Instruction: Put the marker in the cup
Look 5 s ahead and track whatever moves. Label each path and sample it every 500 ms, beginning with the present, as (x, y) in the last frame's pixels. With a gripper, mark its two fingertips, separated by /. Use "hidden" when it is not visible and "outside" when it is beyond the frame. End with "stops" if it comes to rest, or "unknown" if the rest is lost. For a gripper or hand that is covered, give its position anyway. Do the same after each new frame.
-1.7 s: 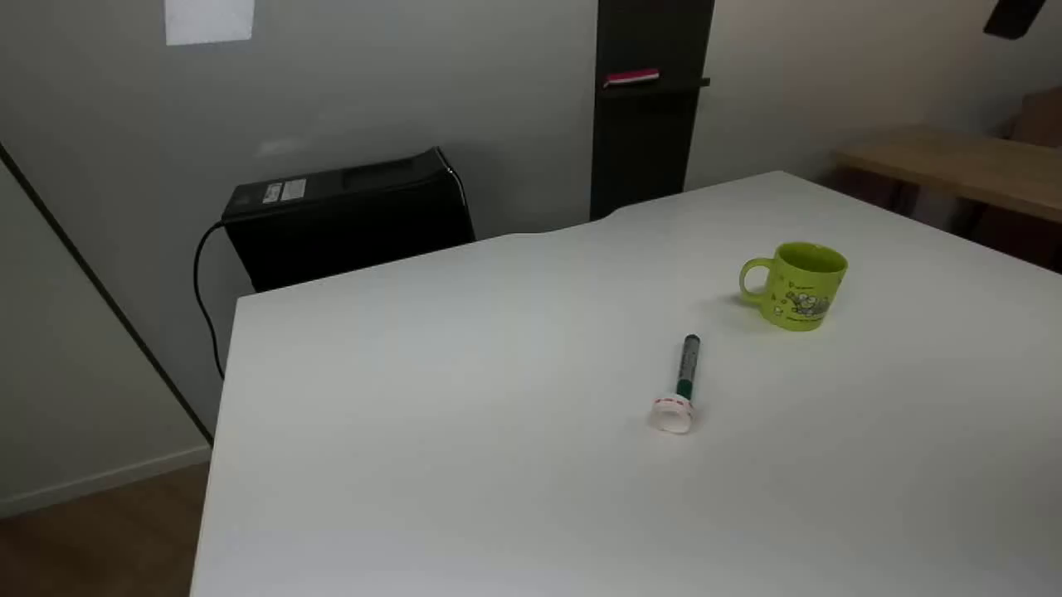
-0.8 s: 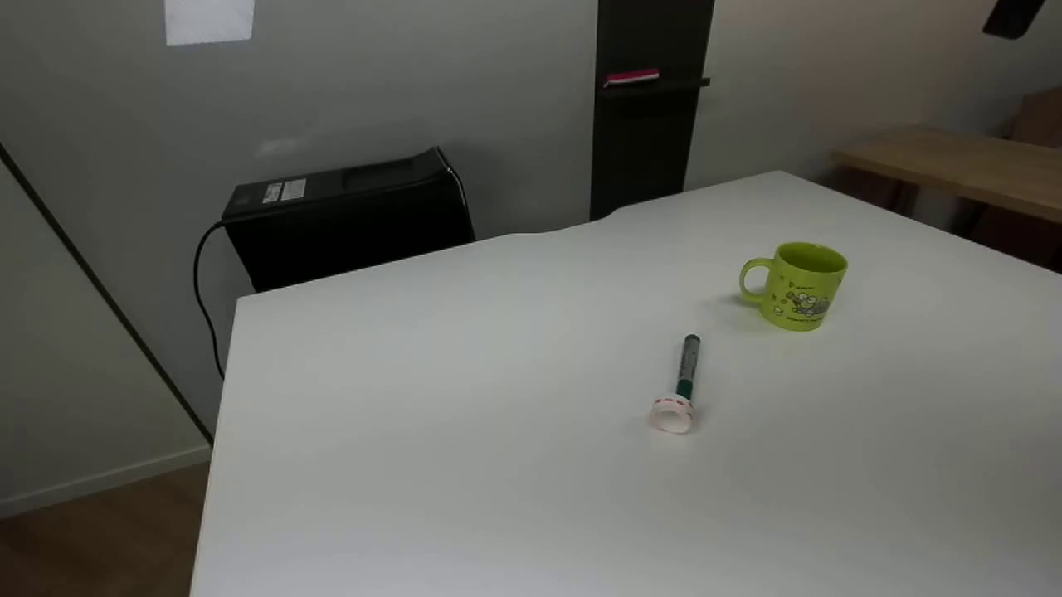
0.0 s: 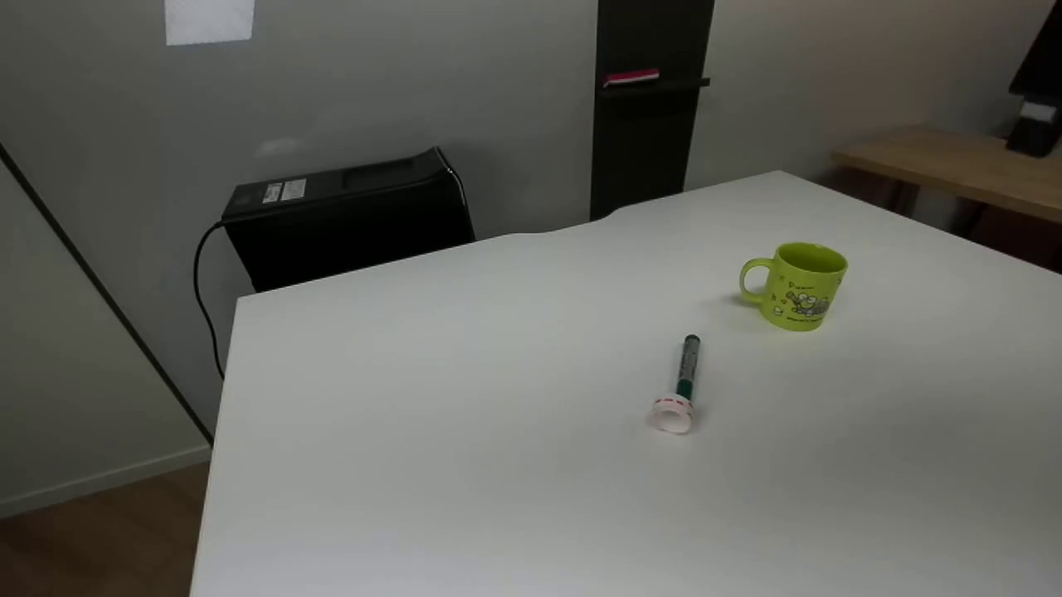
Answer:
gripper: outside/(1029, 143) outside/(988, 248) (1016, 317)/(884, 315) (854, 369)/(748, 357) (755, 355)/(668, 346) (741, 353)/(660, 346) (740, 353)/(659, 345) (740, 360)/(659, 349) (742, 366)/(663, 352) (725, 371)/(649, 362) (715, 391)/(641, 381)

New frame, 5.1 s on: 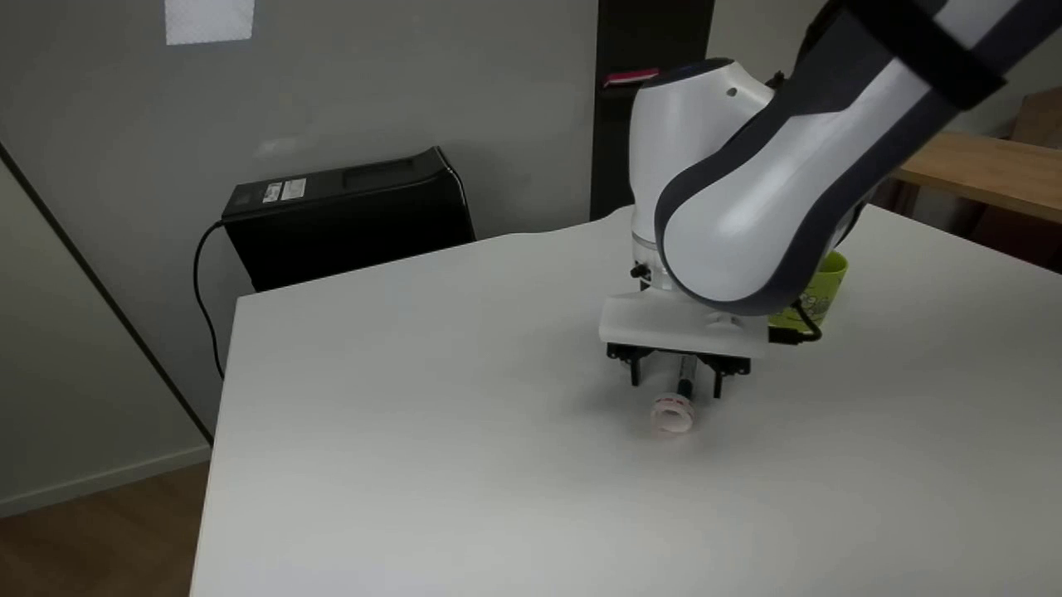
gray marker with green cap: (689, 368) (681, 368) (672, 366) (675, 351) (682, 328) (698, 305) (741, 287) (780, 269) (772, 254) (772, 241) (792, 226)
gripper: (714, 392)/(639, 382) (690, 391)/(643, 384) (684, 388)/(666, 385) (687, 369)/(671, 367) (692, 351)/(676, 349) (704, 316)/(688, 314) (746, 297)/(729, 295) (796, 279)/(778, 275) (770, 267)/(754, 260) (770, 257)/(755, 249) (793, 234)/(779, 225)

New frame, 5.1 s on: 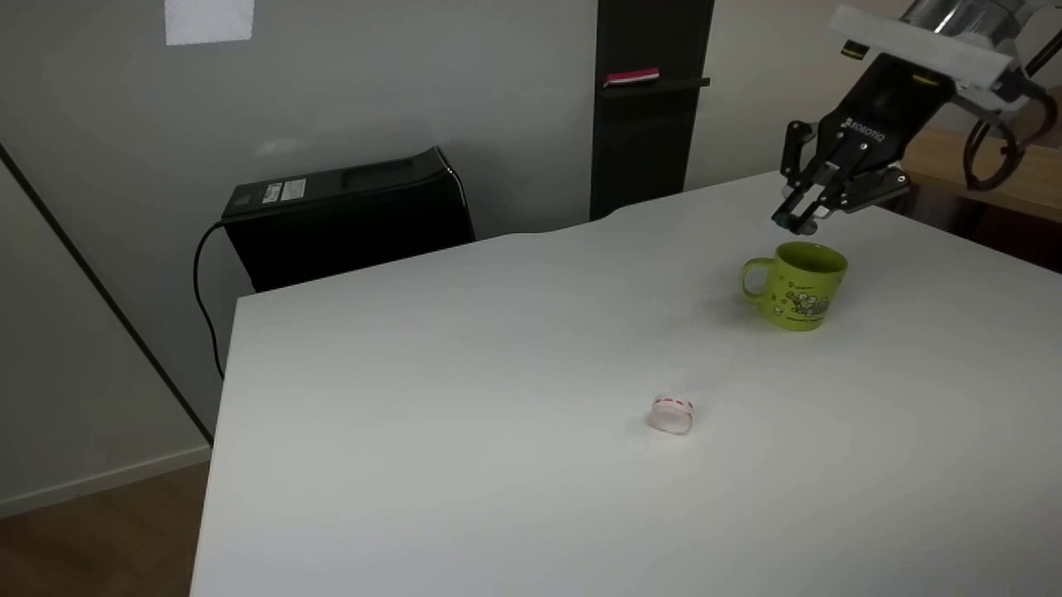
gray marker with green cap: (795, 224) (803, 221) (829, 215) (839, 217) (824, 230) (813, 247) (810, 262) (809, 273) (808, 279) stops
gripper: (795, 233)/(780, 224) (802, 227)/(789, 217) (832, 222)/(819, 211) (847, 218)/(835, 207) (827, 233)/(817, 222) (815, 248)/(805, 236) (814, 264)/(805, 253) (817, 273)/(798, 250) (829, 279)/(788, 231) (812, 289)/(760, 240) (757, 304)/(688, 265)

